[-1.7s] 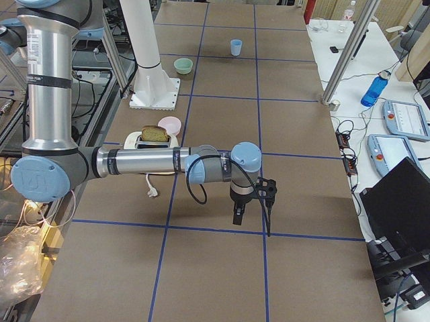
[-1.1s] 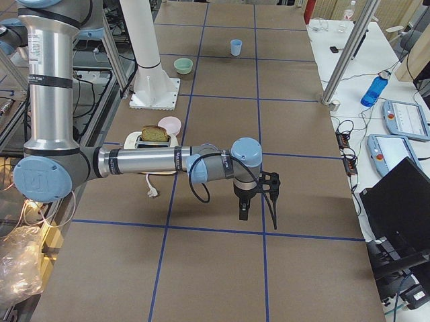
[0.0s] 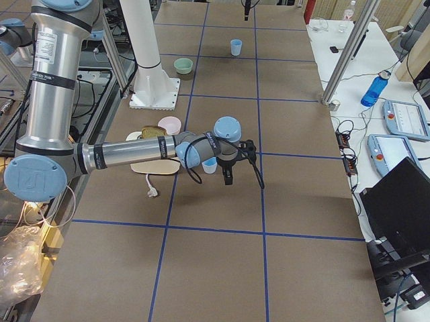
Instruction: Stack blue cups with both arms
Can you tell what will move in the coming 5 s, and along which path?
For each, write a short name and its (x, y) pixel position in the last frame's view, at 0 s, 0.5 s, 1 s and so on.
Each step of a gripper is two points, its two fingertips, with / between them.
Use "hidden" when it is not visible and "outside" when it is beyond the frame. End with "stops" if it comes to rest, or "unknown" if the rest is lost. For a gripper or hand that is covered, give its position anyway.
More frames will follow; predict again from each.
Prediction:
light blue cup: (236, 47) (236, 47) (236, 47) (236, 47) (236, 47) (236, 47) (235, 47) (237, 48) (240, 50) (240, 54) (239, 58)
robot's left gripper: (246, 14)/(245, 19) (242, 24)/(241, 29) (240, 30)/(238, 35) (238, 36)/(237, 40) (237, 39)/(236, 42) (235, 41)/(234, 44) (235, 42)/(235, 43) (237, 43)/(237, 43) (240, 46)/(240, 46) (238, 51)/(238, 51) (236, 55)/(236, 56)
robot's right gripper: (225, 163)/(228, 182) (214, 159)/(217, 177) (213, 155)/(215, 173) (213, 154)/(215, 172) (214, 154)/(216, 170) (214, 154)/(217, 170) (214, 155)/(216, 169) (215, 157)/(217, 170) (213, 158)/(215, 171) (212, 160)/(214, 172) (213, 166)/(213, 168)

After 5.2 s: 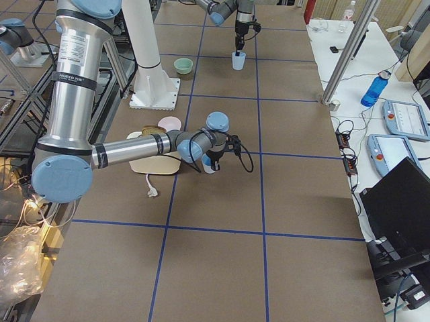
light blue cup: (239, 60) (237, 64) (235, 68) hidden hidden hidden hidden (236, 91) stops
light blue cup: (209, 164) (211, 160) (214, 157) (221, 144) (231, 127) (241, 111) (241, 107) (241, 104) (240, 97) (239, 87) (238, 78)
robot's left gripper: (236, 57)/(236, 57) (235, 60)/(235, 60) (233, 62)/(233, 62) (230, 69)/(230, 69) (232, 78)/(232, 78) (235, 83)/(235, 83) (234, 84)/(234, 84) (234, 85)/(234, 85) (234, 83)/(235, 87) (240, 74)/(240, 77) (247, 61)/(247, 65)
robot's right gripper: (213, 166)/(213, 168) (213, 166)/(213, 167) (215, 161)/(215, 162) (228, 149)/(228, 150) (241, 128)/(241, 128) (243, 112)/(243, 113) (243, 109)/(243, 109) (242, 108)/(242, 108) (242, 99)/(242, 100) (241, 89)/(241, 89) (240, 81)/(240, 81)

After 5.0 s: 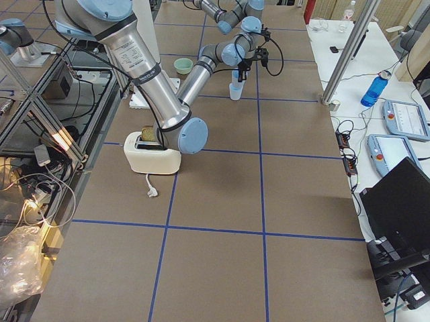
light blue cup: (238, 78) (238, 77) (239, 76) (237, 78) (235, 80) (235, 82) (236, 84) (236, 87) stops
robot's left gripper: (246, 62)/(247, 66) (251, 53)/(251, 56) (252, 52)/(251, 55) (252, 52)/(251, 55) (252, 52)/(252, 55) (252, 52)/(252, 55) (252, 52)/(252, 55) (255, 49)/(254, 52) (261, 36)/(260, 40) (261, 20)/(259, 24) outside/(253, 4)
robot's right gripper: (240, 81)/(240, 82) (240, 78)/(240, 78) (241, 79)/(241, 79) (238, 80)/(238, 81) (236, 82)/(237, 82) (236, 82)/(236, 83) (236, 80)/(237, 85) (244, 77)/(246, 90) (265, 91)/(265, 106) (276, 130)/(277, 146) (256, 181)/(256, 202)

